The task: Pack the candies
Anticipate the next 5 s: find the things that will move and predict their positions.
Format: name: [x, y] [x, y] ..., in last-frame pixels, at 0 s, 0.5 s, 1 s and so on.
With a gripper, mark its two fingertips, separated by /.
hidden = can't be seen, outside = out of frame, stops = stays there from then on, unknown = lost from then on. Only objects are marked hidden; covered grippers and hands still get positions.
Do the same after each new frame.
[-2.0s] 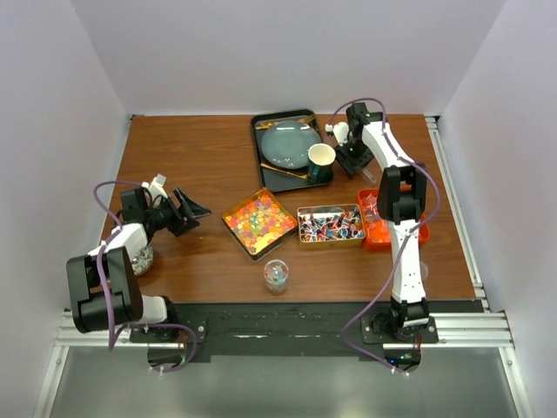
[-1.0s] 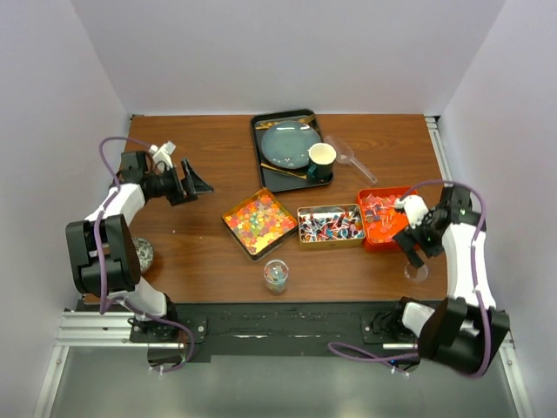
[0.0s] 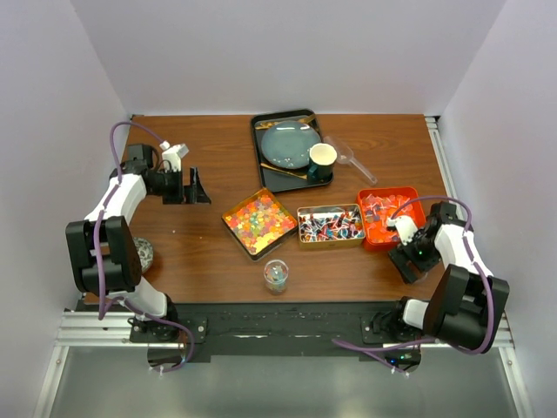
clear round lid: [416, 272] [415, 272] [414, 273] [413, 273] [413, 273] [413, 273] [413, 273] [413, 273] [408, 255] [364, 212] [333, 234]
robot's left gripper: [190, 202]/[210, 201] [192, 203]/[211, 202] [196, 197]/[214, 204] [209, 197]/[224, 204] [205, 188]/[221, 198] [200, 191]/[217, 199] [200, 192]/[217, 200] [201, 196]/[218, 203] [208, 196]/[224, 200] [204, 168]/[222, 173] [181, 171]/[203, 172]
robot's right gripper: [404, 281]/[424, 264] [406, 284]/[423, 270] [416, 249]/[431, 235] [411, 265]/[430, 245] [405, 270]/[428, 255] [403, 278]/[427, 264] [403, 282]/[425, 269] [406, 280]/[422, 271] [414, 250]/[431, 239] [349, 220]/[356, 201] [290, 264]/[283, 243]

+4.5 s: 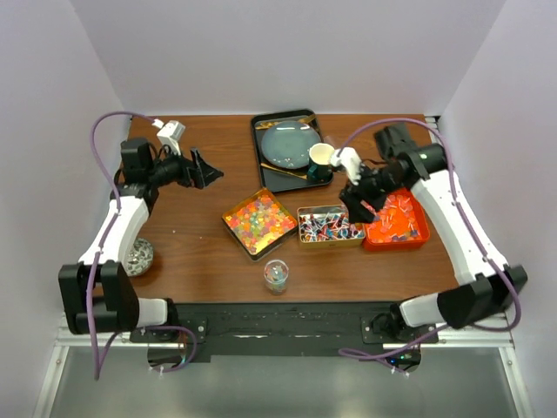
clear round lid: [366, 211] [335, 233] [303, 255] [277, 273] [276, 273] [275, 271] [274, 271] [278, 270] [291, 267] [310, 263] [317, 261]
clear candy jar: [276, 276] [276, 276] [276, 276] [276, 276] [276, 276] [276, 276] [275, 276] [279, 275] [291, 273] [310, 269] [316, 267]
robot's left gripper: [204, 168]/[222, 173] [181, 171]/[203, 172] [171, 170]/[194, 171] [170, 175]/[193, 174] [171, 176]/[193, 175] [176, 182]/[197, 184] [212, 208]/[222, 230] [247, 254]/[243, 281] [274, 254]/[274, 274] [298, 254]/[299, 272] [302, 266]/[304, 291]
robot's right gripper: [349, 220]/[357, 201] [291, 264]/[284, 243] [288, 272]/[279, 252] [286, 278]/[276, 257] [283, 281]/[272, 261] [291, 286]/[278, 256] [325, 224]/[331, 193] [340, 202]/[358, 175] [349, 189]/[373, 165] [351, 194]/[375, 171] [344, 234]/[350, 208]

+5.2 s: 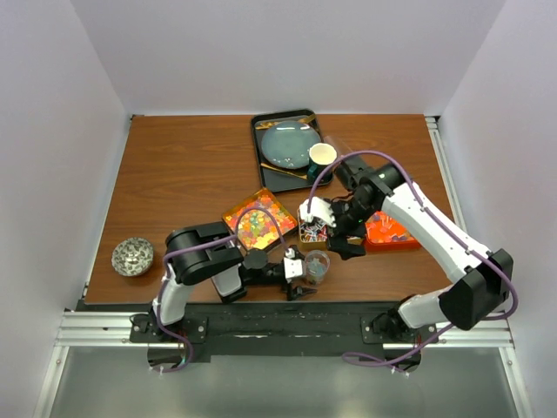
robot's left gripper: [314, 263]/[317, 289] [317, 265]/[320, 285] [317, 263]/[321, 284] [317, 262]/[321, 282] [316, 259]/[321, 279] [317, 258]/[322, 278] [317, 258]/[322, 277] [316, 253]/[321, 272] stops
robot's right gripper: [342, 258]/[337, 228] [328, 270]/[313, 242] [327, 278]/[310, 251] [347, 283]/[331, 256] [329, 267]/[318, 239] [329, 271]/[314, 245] [333, 273]/[319, 246] [346, 283]/[334, 256] [327, 265]/[316, 239] [325, 265]/[312, 239] [325, 267]/[311, 241]

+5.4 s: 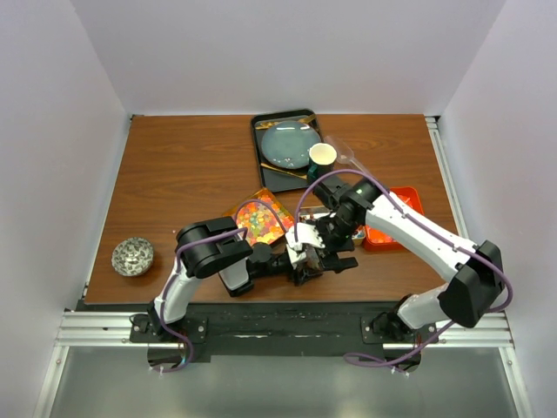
robot's right gripper: [335, 272]/[323, 245] [327, 253]/[319, 225] [328, 256]/[309, 230] [327, 260]/[310, 239] [323, 260]/[313, 241] [317, 261]/[317, 241] [342, 281]/[343, 254] [337, 266]/[322, 237] [332, 259]/[311, 234] [337, 264]/[316, 239] [349, 271]/[332, 245]

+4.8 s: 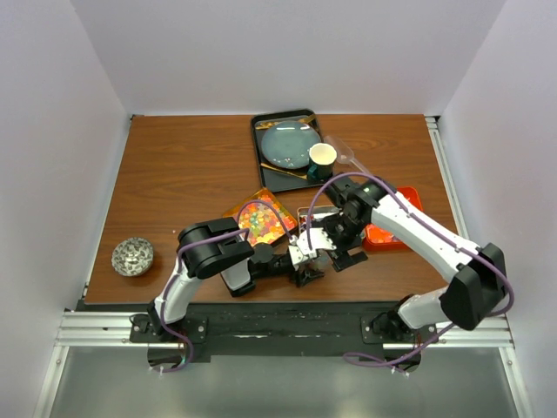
robot's right gripper: [344, 267]/[326, 241] [343, 256]/[329, 230] [335, 258]/[313, 235] [331, 261]/[312, 242] [325, 262]/[314, 243] [327, 268]/[322, 245] [346, 274]/[341, 245] [329, 263]/[317, 236] [331, 267]/[314, 242] [334, 267]/[319, 243] [345, 270]/[332, 244]

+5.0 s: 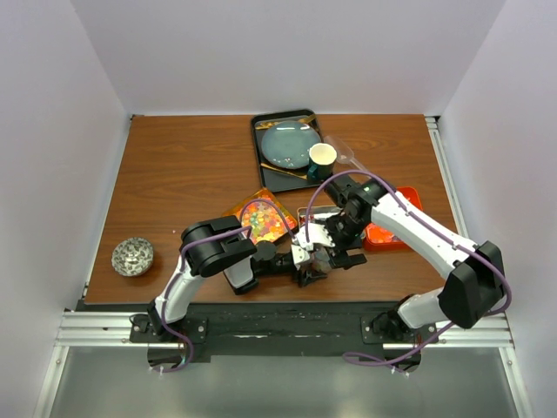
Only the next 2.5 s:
robot's left gripper: [322, 254]/[326, 274] [322, 253]/[326, 273] [322, 253]/[326, 273] [323, 253]/[327, 273] [323, 252]/[327, 273] [310, 257]/[315, 284]
robot's right gripper: [344, 269]/[331, 244] [347, 258]/[336, 232] [337, 265]/[318, 239] [330, 260]/[317, 242] [327, 261]/[321, 241] [330, 269]/[323, 239]

